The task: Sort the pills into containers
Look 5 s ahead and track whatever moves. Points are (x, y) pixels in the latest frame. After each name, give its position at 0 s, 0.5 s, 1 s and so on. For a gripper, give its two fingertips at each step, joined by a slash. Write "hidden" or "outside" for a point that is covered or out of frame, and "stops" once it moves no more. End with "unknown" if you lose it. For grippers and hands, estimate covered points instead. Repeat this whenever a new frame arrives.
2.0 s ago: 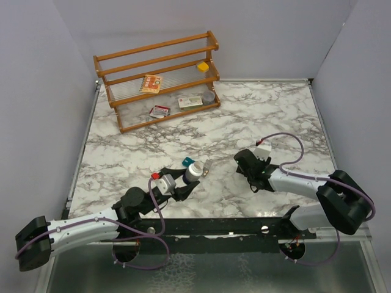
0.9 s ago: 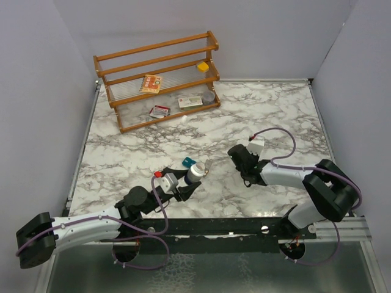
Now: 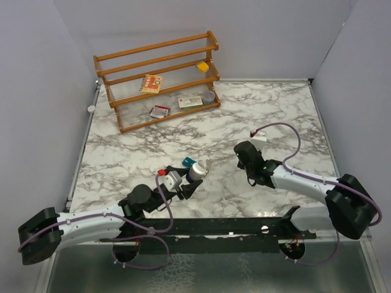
white pill bottle: (196, 172) (198, 161) (199, 151) (180, 143) (160, 140) (164, 146) (171, 151) (179, 154) (182, 153) (185, 151) (186, 151)
robot's left gripper: (195, 169)/(202, 179) (211, 149)/(219, 161) (210, 142)/(219, 154) (169, 141)/(182, 147) (151, 141)/(164, 144) (157, 144)/(169, 149) (171, 150)/(181, 157) (177, 152)/(187, 160) (181, 151)/(190, 159) (184, 149)/(193, 158) (186, 149)/(194, 157)
robot's right gripper: (242, 157)/(244, 157) (240, 140)/(241, 140) (235, 136)/(237, 136) (229, 134)/(232, 133) (227, 140)/(230, 140) (219, 154)/(222, 153) (202, 136)/(214, 128) (190, 141)/(198, 129) (187, 147)/(193, 134) (185, 149)/(191, 137) (183, 145)/(186, 139)

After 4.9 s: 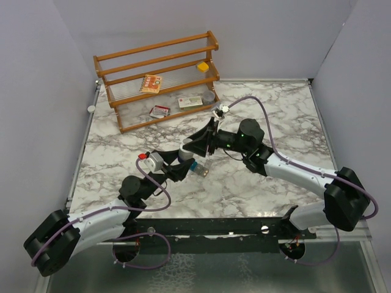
white pill bottle: (186, 151) (187, 150) (189, 151) (199, 145) (230, 159) (239, 155) (241, 158) (239, 157) stops
robot's left gripper: (186, 149)/(194, 157) (186, 148)/(194, 156) (184, 142)/(199, 157) (182, 138)/(199, 153) (174, 144)/(192, 159) (175, 146)/(193, 160) stops
robot's right gripper: (184, 145)/(186, 139) (183, 145)/(186, 139) (186, 145)/(189, 139) (196, 139)/(200, 133) (225, 151)/(232, 148) (239, 150)/(246, 148) (240, 152)/(247, 151) (237, 149)/(244, 148) (237, 150)/(244, 150) (229, 152)/(247, 151) (226, 151)/(246, 148)

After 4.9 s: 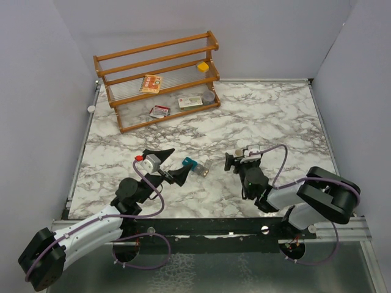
robot's left gripper: (175, 148)/(192, 163) (174, 150)/(192, 162) (178, 157)/(187, 160) (184, 157)/(189, 158) (185, 158)/(193, 162) (187, 158)/(196, 162) (188, 160)/(195, 163) (189, 160)/(197, 164) (196, 162)/(203, 166) (188, 161)/(197, 166) (186, 161)/(195, 166)
robot's right gripper: (226, 152)/(246, 149) (220, 130)/(228, 128) (203, 156)/(204, 156) (207, 156)/(208, 155) (210, 156)/(213, 155) stops

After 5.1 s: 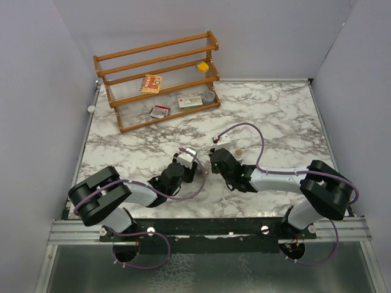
robot's left gripper: (187, 161)/(195, 166) (187, 162)/(195, 166) (187, 162)/(195, 166) (187, 162)/(196, 165) (187, 162)/(196, 165) (187, 162)/(196, 166) (184, 157)/(194, 161) (166, 148)/(182, 152) (146, 152)/(168, 152) (119, 152)/(141, 146) (116, 149)/(138, 144)
robot's right gripper: (211, 159)/(213, 158) (207, 162)/(210, 161) (203, 166)/(204, 166) (203, 172)/(204, 171) (202, 172)/(203, 172) (203, 178)/(204, 178) (202, 167)/(203, 166) (221, 151)/(230, 149) (261, 130)/(274, 132) (279, 128)/(291, 132) (277, 126)/(298, 133)

